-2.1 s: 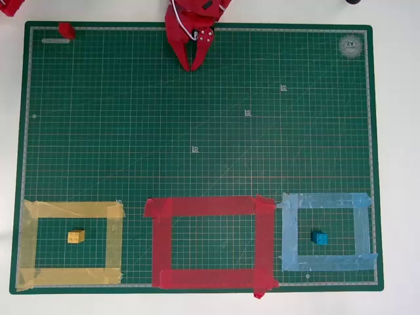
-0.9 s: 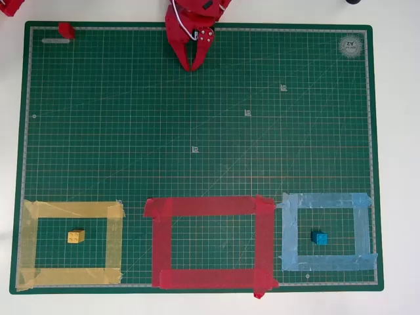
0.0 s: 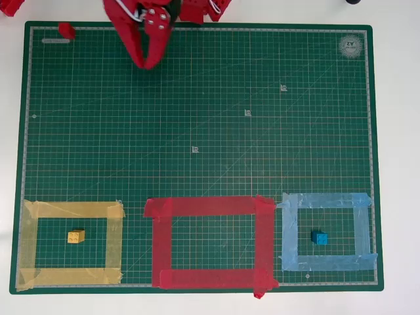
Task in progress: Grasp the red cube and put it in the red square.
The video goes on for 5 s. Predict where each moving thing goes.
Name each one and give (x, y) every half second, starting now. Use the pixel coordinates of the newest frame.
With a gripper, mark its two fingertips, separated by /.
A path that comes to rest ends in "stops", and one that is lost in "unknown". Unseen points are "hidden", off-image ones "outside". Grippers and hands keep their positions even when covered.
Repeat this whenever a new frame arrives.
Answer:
gripper: (146, 69)/(147, 69) (83, 16)/(84, 16) (76, 43)/(77, 43) (63, 33)/(64, 33) (63, 29)/(66, 30) (57, 25)/(78, 27) (54, 22)/(76, 24) (49, 25)/(70, 26) (55, 30)/(76, 31) (60, 31)/(81, 31) (52, 30)/(73, 30)

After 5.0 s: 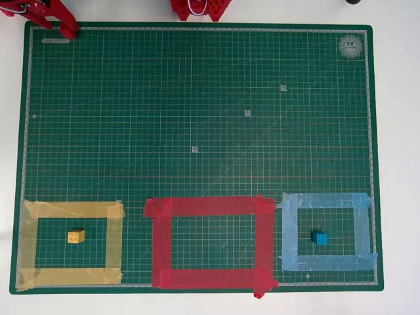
gripper: (52, 30)/(73, 30) (56, 32)/(77, 32) (57, 34)/(77, 35) (59, 35)/(78, 36) (59, 37)/(78, 37) (59, 36)/(66, 36) (63, 72)/(71, 72) (132, 165)/(140, 169) (201, 213)/(208, 216) (222, 223)/(230, 225) (219, 219)/(227, 218)

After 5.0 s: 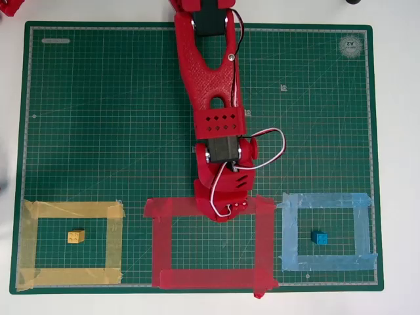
gripper: (219, 219)/(227, 218) (201, 209)/(209, 209) (197, 210)/(205, 209) (195, 215)/(202, 215) (193, 217)/(201, 217) (189, 224)/(201, 224) (182, 230)/(194, 231) (184, 245)/(197, 250) (191, 203)/(192, 203) (188, 192)/(189, 192) (188, 204)/(189, 204)

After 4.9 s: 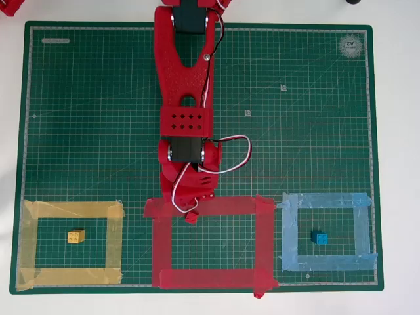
red cube: (191, 217) (193, 226) (193, 227) (193, 228) (189, 229) stops
gripper: (188, 201)/(189, 201) (188, 218)/(188, 217) (189, 216)/(190, 216) (204, 219)/(205, 219) (199, 224)/(200, 224) (200, 217)/(201, 217) (191, 211)/(192, 211) (184, 212)/(185, 212) (183, 223)/(184, 223) stops

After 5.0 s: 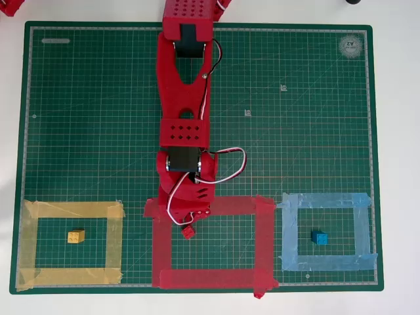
red cube: (188, 232) (190, 238) (192, 242) stops
gripper: (184, 222)/(185, 222) (185, 230)/(186, 230) (194, 233)/(195, 233) (201, 233)/(202, 233) (202, 210)/(203, 210) (190, 109)/(191, 109) (187, 88)/(188, 88) (188, 71)/(189, 71) stops

